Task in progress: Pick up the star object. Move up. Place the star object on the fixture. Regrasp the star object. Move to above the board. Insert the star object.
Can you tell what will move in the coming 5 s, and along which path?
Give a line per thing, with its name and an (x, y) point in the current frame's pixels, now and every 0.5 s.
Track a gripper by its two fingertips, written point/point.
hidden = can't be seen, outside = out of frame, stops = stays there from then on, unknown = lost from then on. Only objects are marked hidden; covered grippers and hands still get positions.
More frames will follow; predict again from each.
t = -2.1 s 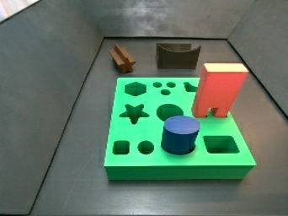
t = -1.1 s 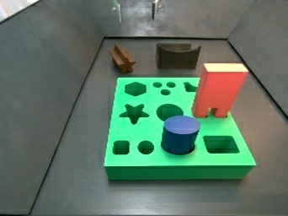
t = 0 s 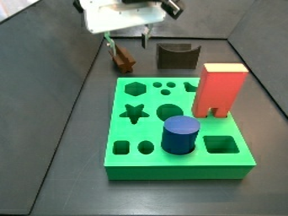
brown star-shaped peg: (122, 59) (123, 58) (124, 58) (124, 57) (123, 55) (123, 47) (122, 34) (121, 18) (121, 2) (135, 1) (149, 2)
gripper: (144, 48)/(118, 55) (142, 56)/(117, 63) (140, 64)/(116, 71) (134, 65)/(123, 68) (133, 62)/(123, 66) (133, 57)/(123, 61) (133, 43)/(122, 46) (133, 27)/(121, 30) (132, 6)/(119, 9) (148, 3)/(133, 6) (165, 2)/(150, 4)

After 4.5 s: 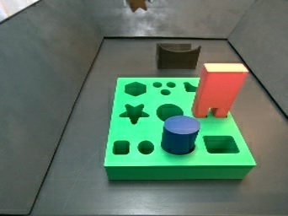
brown star-shaped peg: (135, 1) (149, 2) (163, 2) (176, 3) (181, 4) (180, 12) (179, 26) (179, 39) (179, 43) stops
gripper: (148, 3)/(133, 6) (165, 2)/(150, 4) (179, 2)/(163, 4) (186, 6)/(172, 7) (191, 6)/(176, 6) (190, 10)/(176, 10) (187, 33)/(175, 33) (187, 47)/(175, 47) (193, 48)/(170, 47) (199, 33)/(171, 33) (204, 11)/(173, 11)

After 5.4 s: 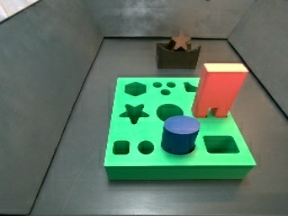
brown star-shaped peg: (179, 43) (179, 43) (179, 43) (179, 43) (179, 43) (179, 43) (179, 43) (179, 43) (179, 43) (178, 42) (180, 24)
gripper: (208, 0)/outside (207, 2)/outside (205, 2)/outside outside outside outside (199, 1)/outside (193, 24)/(165, 23) (190, 42)/(164, 41) (183, 48)/(171, 48) (187, 29)/(175, 29)

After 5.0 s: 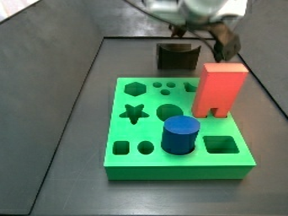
brown star-shaped peg: (180, 24) (183, 4) hidden hidden hidden hidden hidden hidden (150, 2) (147, 9) (141, 21)
gripper: (187, 29)/(175, 29) (190, 5)/(176, 4) outside outside outside outside outside outside outside outside (152, 8)/(130, 3)

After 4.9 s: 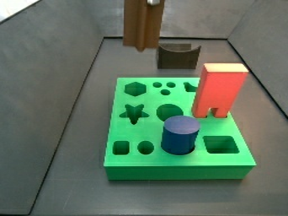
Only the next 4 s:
brown star-shaped peg: (143, 18) (132, 35) (129, 54) (130, 65) (128, 72) (131, 82) (134, 89) (133, 93) (132, 95)
gripper: (153, 4)/outside (140, 35)/(120, 29) (137, 52)/(118, 46) (138, 65)/(120, 59) (136, 76)/(118, 69) (139, 85)/(121, 78) (143, 90)/(124, 83) (140, 92)/(122, 85) (139, 95)/(121, 88)

